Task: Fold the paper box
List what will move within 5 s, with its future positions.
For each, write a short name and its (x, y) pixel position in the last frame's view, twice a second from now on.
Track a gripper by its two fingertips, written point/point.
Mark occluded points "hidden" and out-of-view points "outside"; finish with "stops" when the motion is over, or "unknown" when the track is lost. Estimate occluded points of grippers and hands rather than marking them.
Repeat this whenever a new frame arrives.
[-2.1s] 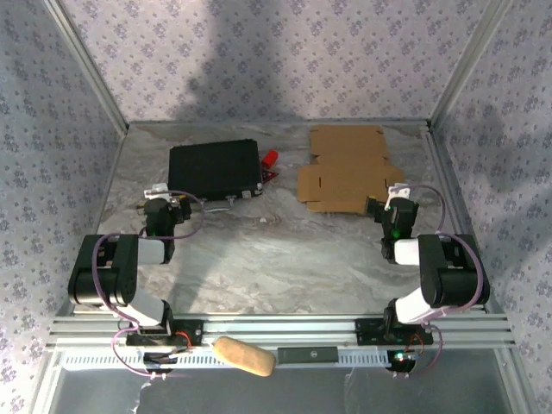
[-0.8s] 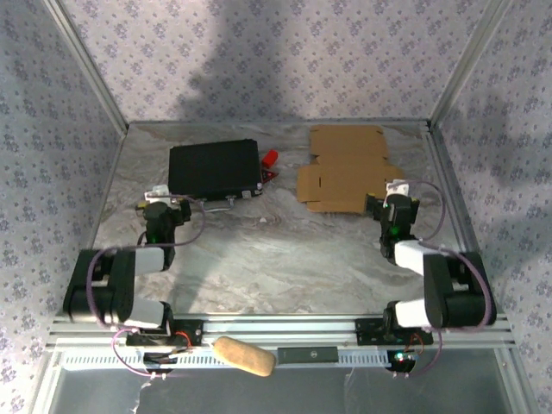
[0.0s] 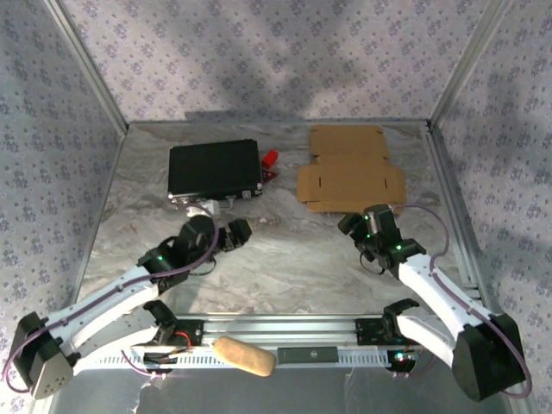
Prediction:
robot's left gripper: (227, 231)/(247, 225) (252, 240)/(271, 236) (257, 239)/(274, 236) (258, 237)/(274, 235) (259, 235)/(273, 234) (258, 234)/(275, 233) (276, 225)/(295, 215) (306, 173)/(319, 168) (330, 187)/(344, 187) (317, 217)/(331, 216) (314, 210)/(331, 207)
robot's right gripper: (344, 224)/(360, 242) (351, 206)/(356, 225) (355, 195)/(356, 210) (357, 196)/(357, 210) (358, 197)/(358, 203) (359, 192)/(359, 193) (362, 207)/(362, 208) (383, 176)/(388, 188) (380, 182)/(386, 195) (381, 207)/(389, 224) (372, 210)/(377, 227)

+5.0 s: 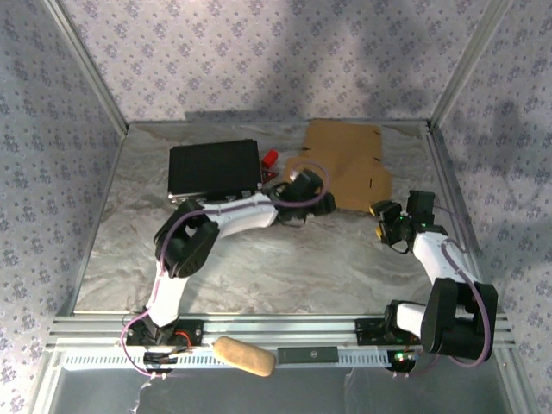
brown cardboard box: (341, 167) (341, 167) (341, 167) (340, 166) (339, 165) (338, 162) (339, 161) (337, 170) (331, 212) (322, 225) (317, 224)
robot's left gripper: (314, 209)/(330, 205) (290, 176)/(305, 172) (289, 184)/(304, 181) (290, 184)/(305, 180) (292, 184)/(306, 180) (292, 185)/(306, 181) (278, 170)/(298, 165) (254, 165)/(276, 169) (215, 177)/(236, 180) (240, 179)/(262, 178) (259, 172)/(281, 165)
robot's right gripper: (372, 210)/(376, 227) (364, 208)/(365, 224) (362, 205)/(362, 221) (360, 195)/(360, 210) (361, 195)/(360, 206) (360, 193)/(359, 199) (367, 181)/(367, 182) (377, 158)/(377, 158) (376, 181)/(376, 182) (344, 177)/(344, 178) (342, 170)/(342, 171)

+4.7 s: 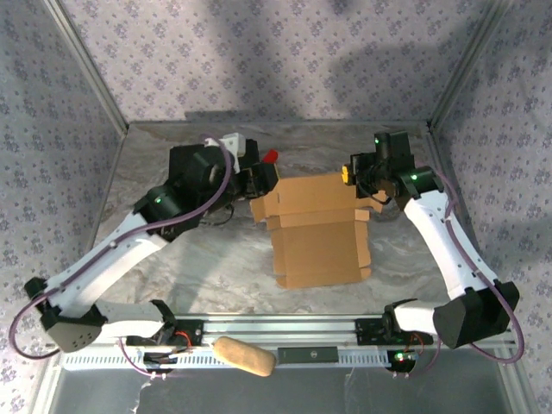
brown cardboard box: (318, 226) (316, 223) (315, 221) (313, 223) (313, 224) (310, 226) (311, 226) (307, 225) (307, 225) (307, 225) (300, 228)
robot's left gripper: (251, 174)/(273, 171) (261, 171)/(282, 164) (270, 179)/(291, 172) (273, 179)/(290, 171) (276, 183)/(287, 174) (272, 184)/(276, 180) (270, 189)/(277, 179) (259, 186)/(268, 172) (263, 198)/(273, 183) (270, 196)/(276, 188) (272, 186)/(273, 186)
robot's right gripper: (344, 173)/(344, 173) (341, 169)/(341, 170) (341, 168)/(341, 169) (340, 170)/(340, 171) (340, 176)/(340, 176) (336, 179)/(336, 179) (334, 181)/(334, 182) (332, 181)/(332, 181) (331, 181)/(331, 182) (330, 181)/(330, 182) (319, 181)/(319, 190)

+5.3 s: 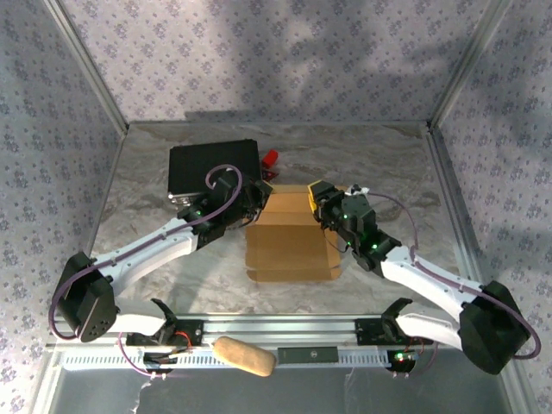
brown cardboard box: (292, 231) (289, 232) (297, 230) (304, 228) (304, 235) (303, 232) (309, 232) stops
robot's left gripper: (270, 190)/(271, 189) (271, 189)/(271, 188) (250, 198)/(259, 184) (220, 223)/(227, 216) (227, 214)/(235, 212) (232, 222)/(241, 221) (250, 223)/(261, 225) (251, 222)/(263, 226) (249, 222)/(262, 226) stops
robot's right gripper: (310, 185)/(310, 194) (306, 185)/(306, 191) (310, 188)/(310, 188) (322, 183)/(322, 183) (313, 190)/(313, 190) (305, 186)/(305, 186) (303, 184)/(303, 184) (303, 187)/(303, 187) (304, 190)/(304, 190) stops

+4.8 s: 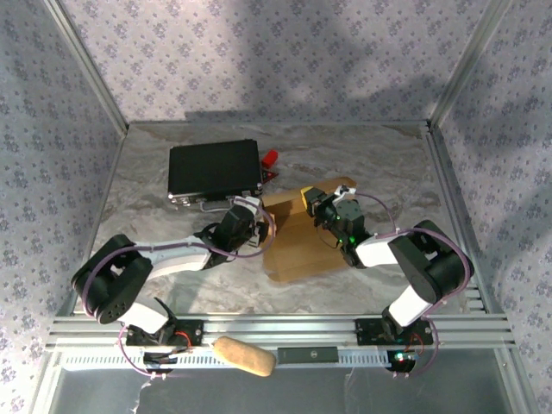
brown cardboard box: (308, 229) (307, 228) (308, 228) (307, 228) (308, 227) (306, 228) (304, 229) (303, 229) (289, 203) (275, 209) (271, 224)
robot's left gripper: (249, 220)/(264, 224) (249, 217)/(263, 221) (251, 215)/(266, 221) (256, 210)/(270, 216) (261, 209)/(268, 211) (260, 206)/(267, 208) (259, 205)/(267, 206) (262, 205)/(263, 205) (249, 186)/(251, 186) (224, 193)/(226, 193) (221, 200)/(223, 200)
robot's right gripper: (302, 191)/(302, 191) (302, 190)/(302, 191) (301, 190)/(301, 191) (300, 191)/(300, 192) (301, 190)/(301, 191) (301, 191)/(301, 191) (299, 193)/(299, 193) (300, 193)/(301, 196) (324, 172)/(330, 181) (330, 155)/(339, 162) (302, 158)/(312, 164)

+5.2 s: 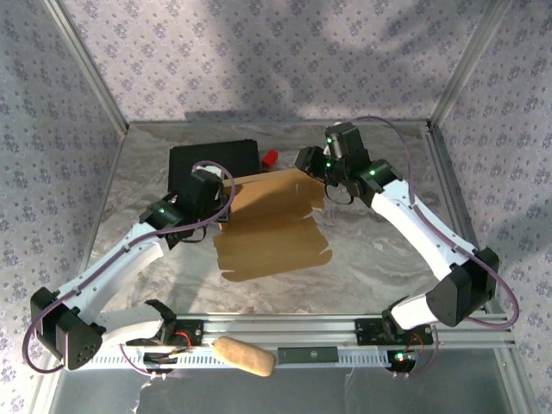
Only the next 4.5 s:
brown cardboard box: (272, 225) (272, 232) (272, 233) (272, 232) (273, 231) (273, 231) (272, 232) (271, 229) (268, 218) (261, 219)
robot's left gripper: (221, 202)/(223, 202) (223, 204)/(225, 205) (225, 206)/(226, 206) (225, 205)/(227, 205) (225, 205)/(226, 205) (225, 204)/(226, 204) (223, 204)/(225, 204) (224, 204)/(226, 204) (219, 188)/(221, 188) (224, 189)/(225, 189)
robot's right gripper: (299, 161)/(309, 166) (309, 170)/(320, 175) (323, 188)/(330, 198) (326, 174)/(328, 185) (319, 172)/(321, 179) (312, 177)/(314, 183) (306, 187)/(312, 193) (338, 199)/(345, 205) (338, 183)/(342, 185) (323, 179)/(325, 178)

